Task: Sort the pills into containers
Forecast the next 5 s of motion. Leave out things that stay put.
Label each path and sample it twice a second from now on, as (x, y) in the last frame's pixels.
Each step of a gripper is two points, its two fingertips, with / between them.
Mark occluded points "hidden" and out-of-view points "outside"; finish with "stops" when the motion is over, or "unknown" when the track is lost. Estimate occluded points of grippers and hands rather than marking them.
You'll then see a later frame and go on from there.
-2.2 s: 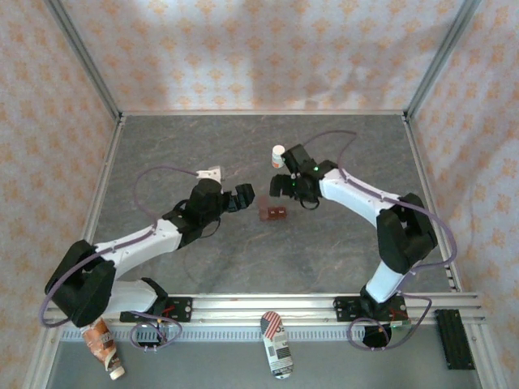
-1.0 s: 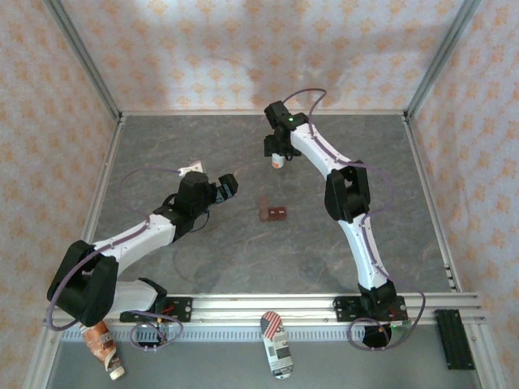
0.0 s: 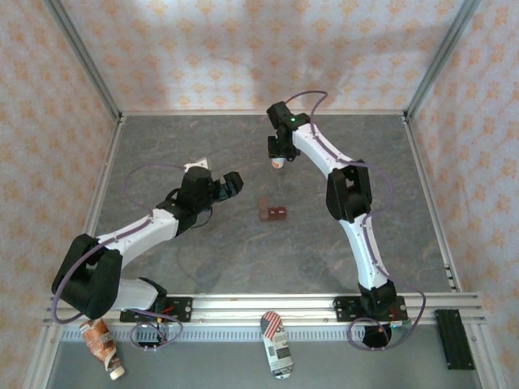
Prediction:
white pill bottle with orange label: (278, 159) (274, 147) (277, 163) (267, 179) (262, 184) (260, 184) (259, 184) (259, 185) (259, 185) (259, 181) (259, 180)
robot's left gripper: (215, 187)/(238, 178) (206, 174)/(234, 174) (228, 173)/(252, 186) (248, 175)/(269, 194) (251, 173)/(270, 191) (253, 174)/(268, 188) (253, 174)/(268, 187) stops
robot's right gripper: (275, 155)/(284, 155) (272, 141)/(282, 142) (277, 159)/(286, 160) (267, 174)/(276, 175) (262, 180)/(271, 181) (259, 178)/(268, 179) (258, 178)/(267, 179) (258, 179)/(266, 180) (259, 180)/(268, 181) (273, 159)/(291, 167) (262, 162)/(278, 169)

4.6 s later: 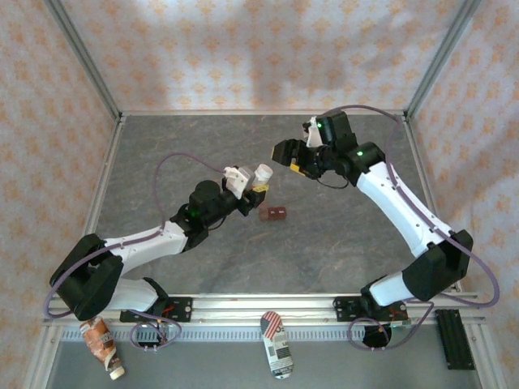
robot's right gripper: (273, 158)/(291, 166) (260, 163)/(276, 170) (258, 167)/(271, 173) (259, 171)/(268, 173) (261, 175)/(274, 175) (267, 158)/(284, 168) (256, 168)/(269, 174) (256, 172)/(266, 172) (260, 167)/(276, 169) (261, 161)/(279, 170) (257, 167)/(269, 172)

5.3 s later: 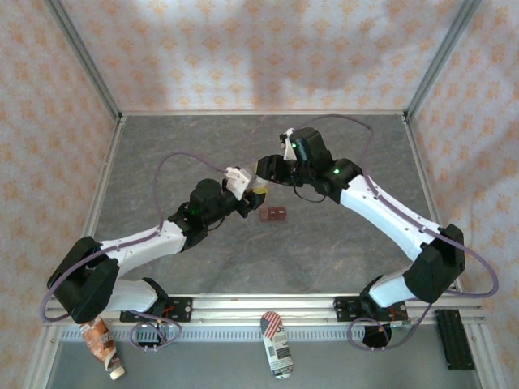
robot's right gripper: (258, 169)/(268, 172) (261, 174)/(275, 175) (268, 159)/(284, 168) (258, 168)/(272, 175) (258, 170)/(266, 172) (256, 172)/(268, 173) (276, 153)/(290, 162) (265, 163)/(281, 172) (260, 171)/(271, 177) (258, 174)/(265, 175) (256, 174)/(268, 176)

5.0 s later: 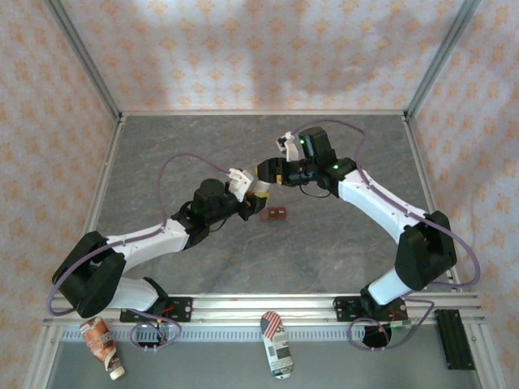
robot's right gripper: (256, 175)/(268, 176) (273, 153)/(288, 163) (260, 170)/(275, 178) (261, 175)/(271, 179) (257, 177)/(266, 178) (270, 159)/(285, 169) (261, 168)/(274, 176) (261, 171)/(272, 177) (264, 173)/(272, 175) stops

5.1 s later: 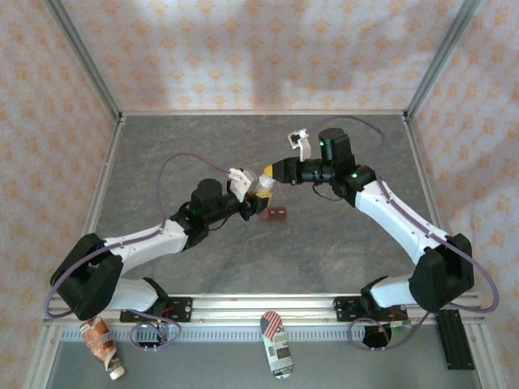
white pill bottle with orange label: (263, 187) (261, 187) (258, 189) (256, 189) (254, 193) (253, 200) (251, 207) (251, 212) (251, 214) stops
white bottle cap: (270, 175) (285, 168) hidden hidden hidden hidden hidden hidden hidden hidden hidden
robot's left gripper: (263, 183)/(271, 192) (261, 184)/(269, 194) (255, 185)/(264, 194) (254, 186)/(263, 194) (253, 189)/(262, 197) (250, 198)/(259, 206) (249, 204)/(258, 212) (248, 211)/(257, 218) (251, 211)/(259, 219) (252, 214)/(260, 221) (250, 219)/(258, 226)
robot's right gripper: (269, 170)/(274, 169) (285, 162)/(291, 163) (316, 188)/(325, 190) (324, 193)/(334, 196) (317, 183)/(337, 191) (306, 179)/(325, 187) (286, 196)/(304, 199) (283, 206)/(301, 207) stops

